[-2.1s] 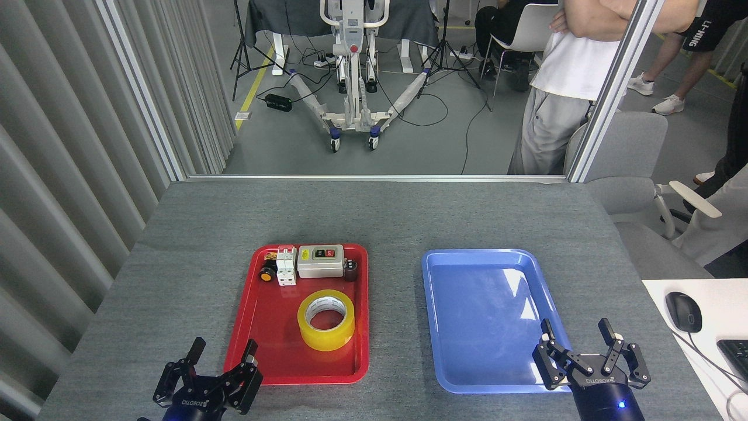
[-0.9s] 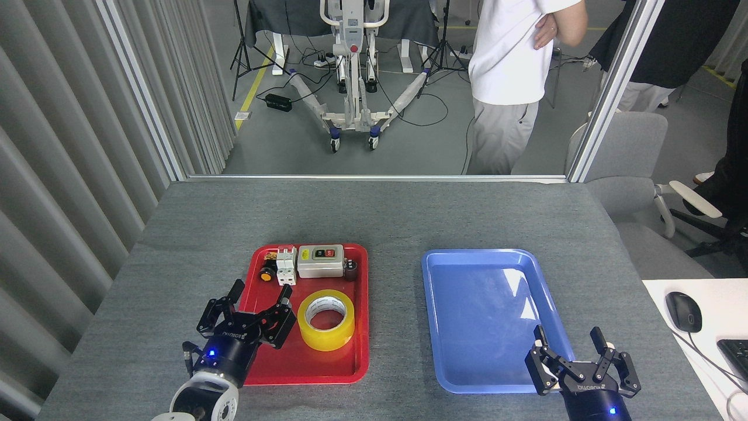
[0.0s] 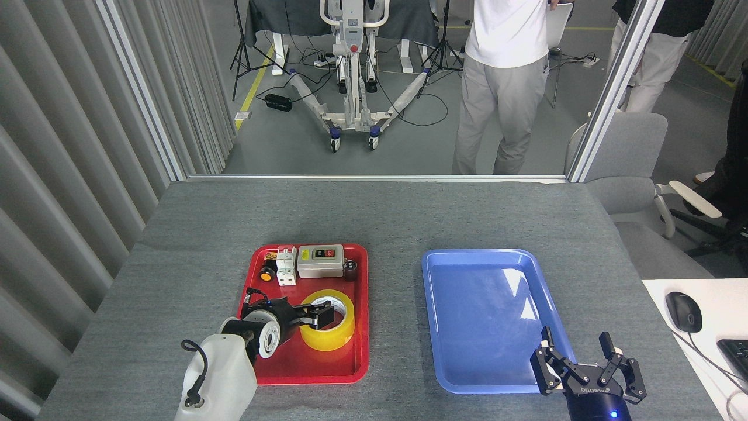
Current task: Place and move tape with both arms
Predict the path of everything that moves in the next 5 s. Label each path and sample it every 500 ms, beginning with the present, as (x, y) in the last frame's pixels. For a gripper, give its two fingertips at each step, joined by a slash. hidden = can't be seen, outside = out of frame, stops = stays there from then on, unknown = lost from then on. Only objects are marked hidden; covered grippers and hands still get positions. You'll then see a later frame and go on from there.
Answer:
yellow tape roll: (326, 320) (326, 320) (326, 320) (326, 313) (327, 301) (321, 297) (338, 362) (372, 391) (385, 385) (384, 379) (382, 378)
robot's left gripper: (287, 300)/(327, 303) (292, 312)/(331, 316) (299, 308)/(318, 310) (306, 309)/(313, 310) (309, 294)/(309, 294) (310, 294)/(310, 294) (323, 345)/(323, 345) (363, 381)/(363, 381) (375, 373)/(375, 373) (375, 366)/(375, 366) (371, 365)/(371, 365)
robot's right gripper: (600, 333)/(547, 329) (603, 334)/(549, 330) (604, 337)/(550, 332) (605, 335)/(551, 330) (604, 336)/(550, 331) (593, 326)/(542, 326) (555, 352)/(527, 360) (500, 356)/(477, 376) (475, 365)/(458, 403) (441, 375)/(426, 420) (395, 374)/(381, 420)

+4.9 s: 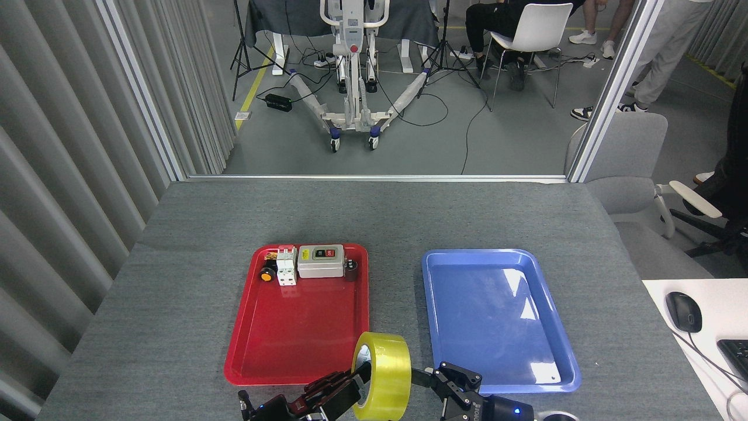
yellow tape roll: (382, 378) (380, 377) (379, 375) (381, 376) (382, 386) (383, 373) (429, 337) (479, 288) (511, 288) (510, 299) (499, 301)
robot's left gripper: (372, 365)/(372, 365) (370, 365)/(370, 365) (368, 365)/(368, 365) (361, 359)/(372, 363) (314, 336)/(328, 332) (279, 325)/(297, 319) (190, 296)/(230, 284) (210, 334)/(267, 327) (239, 330)/(293, 331) (237, 341)/(291, 341) (233, 340)/(286, 339)
robot's right gripper: (404, 375)/outside (375, 379)/(365, 408) (373, 386)/(365, 409) (374, 386)/(366, 407) (371, 388)/(364, 408) (366, 395)/(366, 396) (410, 349)/(410, 349) (455, 288)/(455, 288) (488, 283)/(488, 283) (492, 298)/(489, 298) (480, 295)/(472, 293)

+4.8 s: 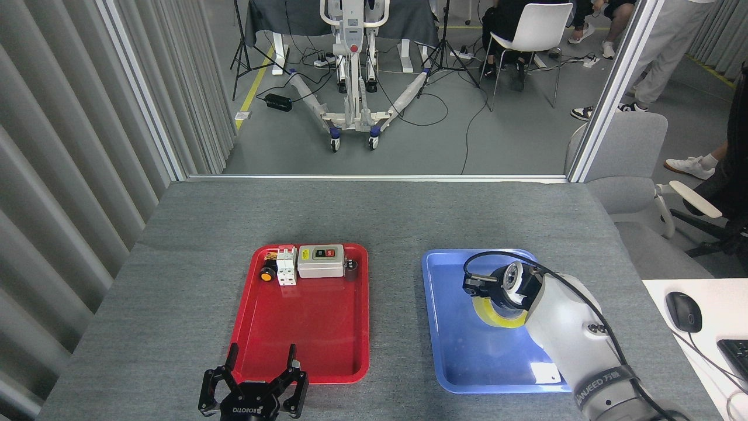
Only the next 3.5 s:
yellow tape roll: (501, 299) (496, 304) (496, 313) stops
robot's left gripper: (235, 342)/(289, 342) (220, 337)/(272, 335) (214, 335)/(266, 333) (212, 336)/(264, 334) (213, 332)/(265, 330) (214, 334)/(265, 331) (214, 331)/(266, 328) (215, 324)/(266, 320)
robot's right gripper: (483, 295)/(476, 293) (480, 302)/(466, 299) (487, 305)/(461, 299) (494, 291)/(456, 286) (542, 261)/(496, 267) (574, 321)/(521, 326) (588, 338)/(534, 340) (590, 340)/(536, 341)

